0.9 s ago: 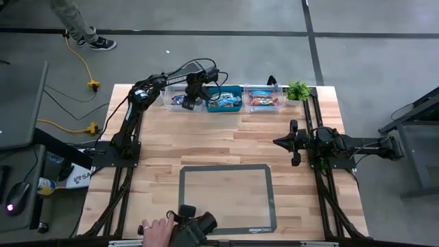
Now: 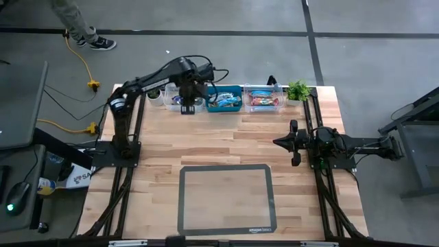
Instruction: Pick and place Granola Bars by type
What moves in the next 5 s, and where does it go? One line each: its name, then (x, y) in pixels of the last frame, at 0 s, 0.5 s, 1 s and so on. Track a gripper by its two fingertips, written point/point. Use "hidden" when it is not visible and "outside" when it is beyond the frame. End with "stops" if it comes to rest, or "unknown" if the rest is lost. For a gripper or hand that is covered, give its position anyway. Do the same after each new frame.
robot's left gripper: (186, 99)/(186, 103) (202, 108)/(202, 108) (196, 122)/(196, 122) (181, 134)/(181, 134) (172, 137)/(172, 137) (169, 138)/(169, 138) (169, 142)/(169, 142) (175, 142)/(175, 142) stops

